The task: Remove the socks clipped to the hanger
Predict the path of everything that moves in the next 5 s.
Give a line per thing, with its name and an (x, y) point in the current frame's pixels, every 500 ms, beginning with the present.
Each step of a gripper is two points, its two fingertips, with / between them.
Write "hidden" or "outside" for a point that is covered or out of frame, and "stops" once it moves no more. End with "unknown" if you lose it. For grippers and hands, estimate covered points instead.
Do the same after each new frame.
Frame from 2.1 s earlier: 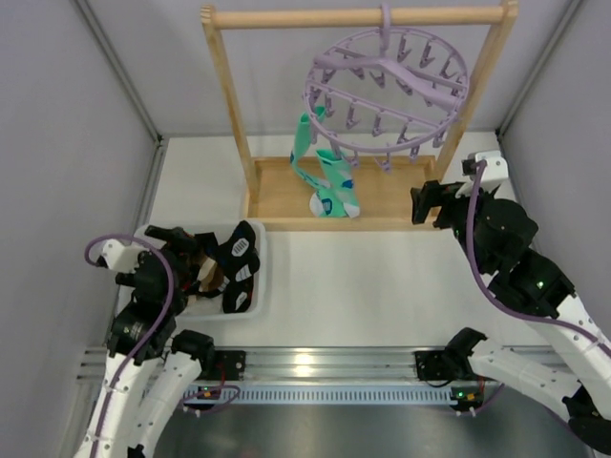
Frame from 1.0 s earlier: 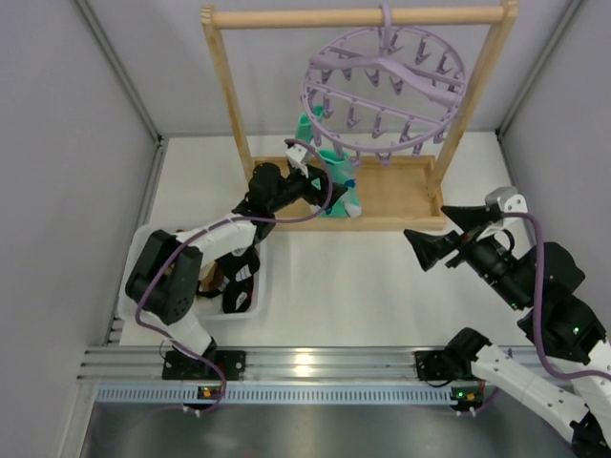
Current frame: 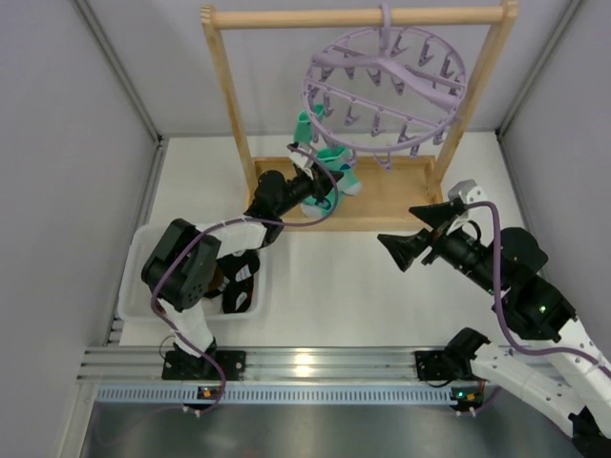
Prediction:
mint green patterned sock: (339, 170) (354, 186) (366, 214) (393, 205) (391, 206) (391, 206) (391, 206) (391, 207) (370, 224) (307, 215) (233, 234)
mint green patterned sock: (311, 168) (312, 162) (314, 169) (324, 187) stops
robot's left gripper: (343, 173)/(343, 173) (360, 182)/(360, 182) (367, 205)/(368, 205) (388, 205)/(388, 205) (391, 203)/(391, 203) (391, 202)/(391, 202) (391, 202)/(391, 202) (392, 203)/(392, 203) (368, 214)/(368, 214) (289, 205)/(289, 205) (187, 204)/(187, 204)
robot's right gripper: (379, 233)/(409, 208) (396, 224)/(428, 204) (431, 200)/(469, 191) (414, 149)/(456, 146) (381, 167)/(416, 157) (381, 164)/(411, 153) (386, 161)/(408, 152) (390, 155)/(398, 152) (385, 157)/(400, 152) (372, 172)/(415, 159) (389, 183)/(434, 173)

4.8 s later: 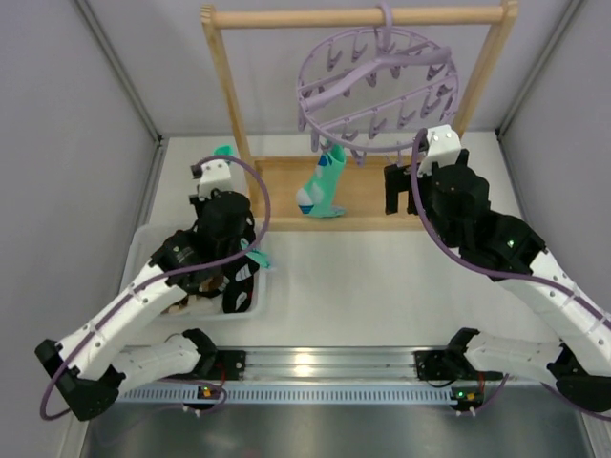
mint green patterned sock: (239, 218) (222, 267) (212, 260) stops
mint green patterned sock: (322, 187) (317, 184) (314, 183) (310, 181) (307, 177) (307, 177) (311, 198) (315, 209) stops
robot's left gripper: (214, 200)/(214, 200) (186, 254)/(186, 254) (179, 277)/(201, 251) (160, 251)/(184, 223) (156, 233)/(188, 213) (171, 220)/(204, 206) (211, 174)/(239, 169) (287, 154)/(323, 153) (300, 142)/(335, 142) (317, 153)/(351, 156) (319, 148)/(345, 151)
robot's right gripper: (387, 183)/(432, 172) (383, 192)/(426, 181) (376, 217)/(414, 206) (328, 225)/(355, 205) (309, 216)/(324, 201) (312, 202)/(313, 202) (323, 205)/(323, 204) (323, 241)/(324, 241) (322, 245)/(323, 244) stops

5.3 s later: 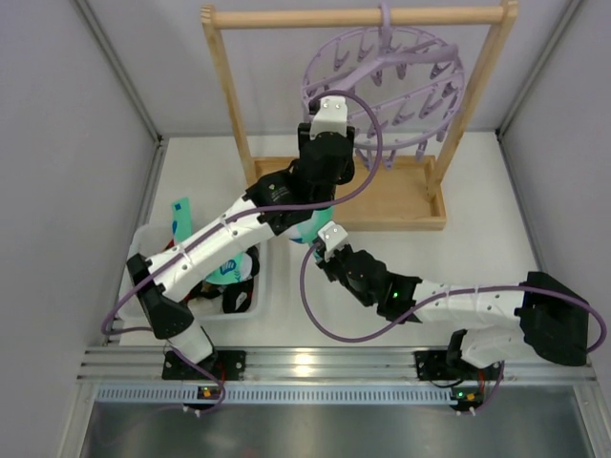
mint green patterned sock: (316, 214) (314, 217) (311, 220) (303, 243) (294, 267) (212, 258) (201, 277) (205, 277) stops
round purple clip hanger: (384, 91) (380, 90) (383, 90) (375, 94) (367, 99) (380, 91) (370, 98) (382, 92) (377, 94) stops
robot's left gripper: (318, 146)/(341, 147) (310, 145)/(333, 146) (320, 141)/(329, 142) (309, 142)/(338, 145) (214, 167)/(257, 158) (125, 201)/(165, 180) (112, 210)/(153, 189) (123, 210)/(165, 192) (151, 209)/(194, 198) (206, 204)/(243, 198) (172, 221)/(211, 215)
robot's right gripper: (317, 246)/(317, 246) (315, 245)/(316, 244) (312, 249)/(313, 248) (319, 256)/(320, 255) (299, 261)/(299, 260) (212, 247)/(212, 245) (194, 278)/(195, 276) (191, 286)/(199, 267) (228, 272)/(244, 242) (369, 214)/(405, 206) (450, 211)/(496, 214)

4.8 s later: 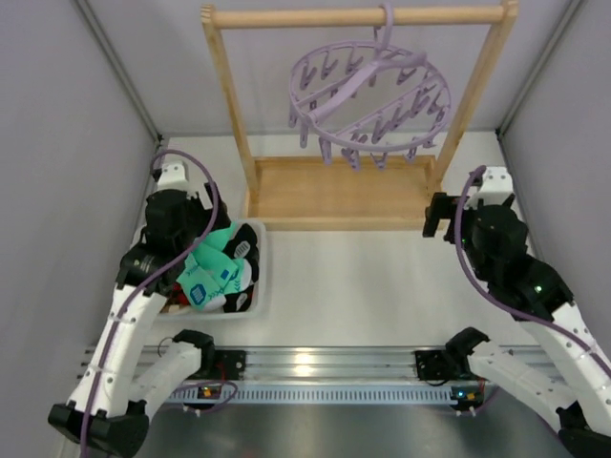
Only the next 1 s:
round purple clip hanger: (370, 97) (383, 93) (370, 98)
robot's left gripper: (187, 214)/(223, 206) (170, 232)/(209, 229) (170, 238)/(209, 235)
robot's right gripper: (429, 208)/(472, 208) (456, 227)/(501, 228) (453, 231)/(499, 233)

